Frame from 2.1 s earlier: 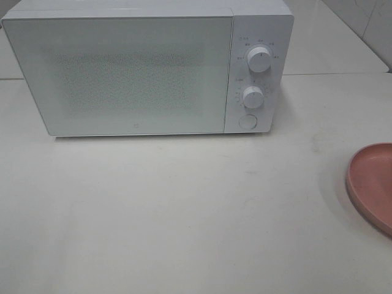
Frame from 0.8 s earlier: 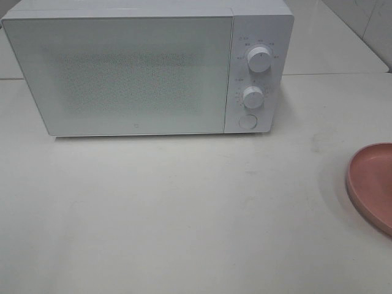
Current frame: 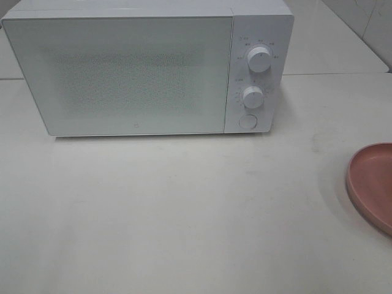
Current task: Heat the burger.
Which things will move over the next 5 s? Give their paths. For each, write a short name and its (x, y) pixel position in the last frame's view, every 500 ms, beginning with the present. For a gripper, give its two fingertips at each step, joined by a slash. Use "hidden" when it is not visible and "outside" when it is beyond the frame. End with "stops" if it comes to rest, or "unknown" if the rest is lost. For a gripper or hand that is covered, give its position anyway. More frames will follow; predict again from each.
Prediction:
black robot gripper: outside outside (374, 86)/(380, 86) (345, 71)/(352, 71) (320, 76)/(327, 76) (289, 98)/(295, 99) (278, 125)/(284, 126) (282, 120)/(287, 121) (289, 119)/(292, 122) (296, 123)/(298, 128) (291, 129)/(292, 134)

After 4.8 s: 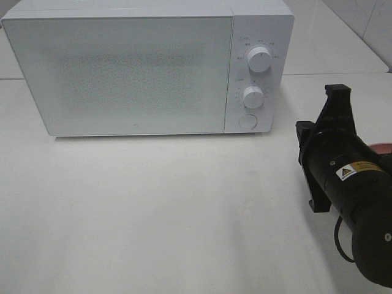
white microwave door: (124, 77) (124, 77) (124, 77) (124, 77) (124, 77) (124, 77) (124, 77) (124, 77) (124, 77) (122, 91) (109, 105)
black robot gripper: (300, 126)/(301, 131) (277, 134)/(278, 139) (260, 134)/(261, 139) (250, 130)/(251, 134) (246, 126)/(246, 130) (245, 123)/(246, 127) (246, 121)/(247, 125) (248, 121)/(249, 125) (245, 120)/(245, 124) stops

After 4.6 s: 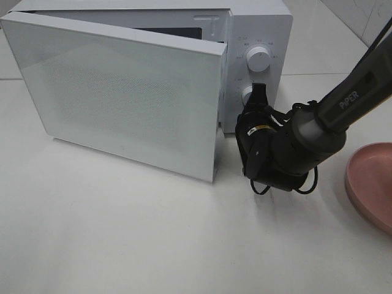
white microwave door: (121, 94) (106, 107) (91, 120) (76, 134) stops
black robot gripper: (244, 119)/(244, 123) (244, 118)/(245, 123) (244, 118)/(245, 123) (244, 118)/(245, 123) (247, 129)/(250, 134) (235, 158)/(240, 160) (283, 178)/(314, 175) (320, 185)/(369, 178) (345, 186)/(391, 180) (339, 199)/(391, 191) (336, 206)/(391, 195)

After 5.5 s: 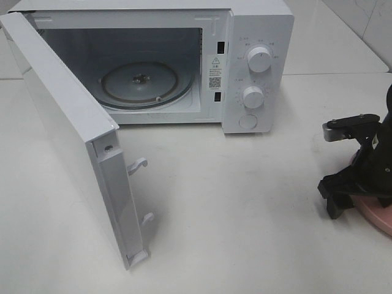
pink plate: (391, 191) (391, 191) (391, 191) (391, 189) (391, 184) (391, 175) (391, 168) (391, 161) (378, 156) (347, 155) (309, 152)
burger: hidden hidden hidden hidden hidden hidden hidden (391, 134) (383, 130) (355, 126) (305, 117)
black robot gripper: (333, 216)/(386, 205) (341, 214)/(375, 205) (354, 209)/(364, 204) (367, 215)/(374, 208) (372, 215)/(378, 208) (375, 213)/(382, 206) (375, 208)/(380, 200) (375, 204)/(378, 195) (366, 201)/(368, 190) (353, 196)/(354, 184) (334, 186)/(334, 175)

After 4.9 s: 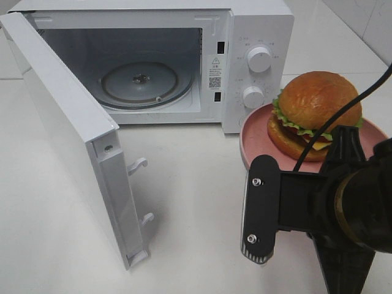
pink plate: (316, 151) (280, 157) (268, 151) (259, 149) (255, 156) (252, 145) (228, 136) (205, 131) (187, 126) (173, 122) (161, 114)
burger: (315, 116) (265, 119) (252, 115) (243, 116) (238, 126) (235, 116) (210, 104) (189, 100) (175, 98) (162, 93) (152, 88)
black robot gripper: (339, 187)/(339, 175) (315, 184)/(315, 172) (306, 175)/(306, 163) (302, 169)/(302, 158) (307, 168)/(307, 158) (308, 157)/(308, 147) (286, 151)/(286, 142) (258, 146)/(258, 137) (232, 141)/(232, 132) (211, 137)/(211, 128) (193, 131)/(193, 122)

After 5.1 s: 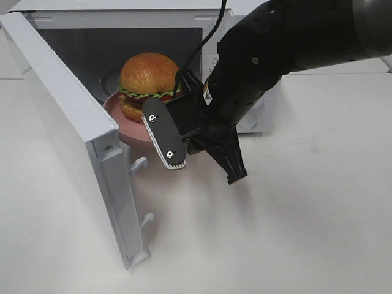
pink plate: (159, 113) (150, 104) (146, 94) (145, 87) (139, 82) (149, 75) (143, 72) (141, 72) (141, 76) stops
burger: (151, 88) (140, 80) (137, 71) (136, 65) (132, 60) (143, 55) (137, 53) (135, 53) stops
black robot gripper: (190, 129)/(190, 121) (174, 120)/(174, 112) (164, 110)/(164, 102) (158, 103)/(158, 95) (150, 97)/(150, 89) (158, 91)/(158, 83) (152, 88)/(152, 79) (150, 92)/(150, 76) (156, 103)/(155, 72) (168, 110)/(167, 70) (184, 116)/(183, 72)

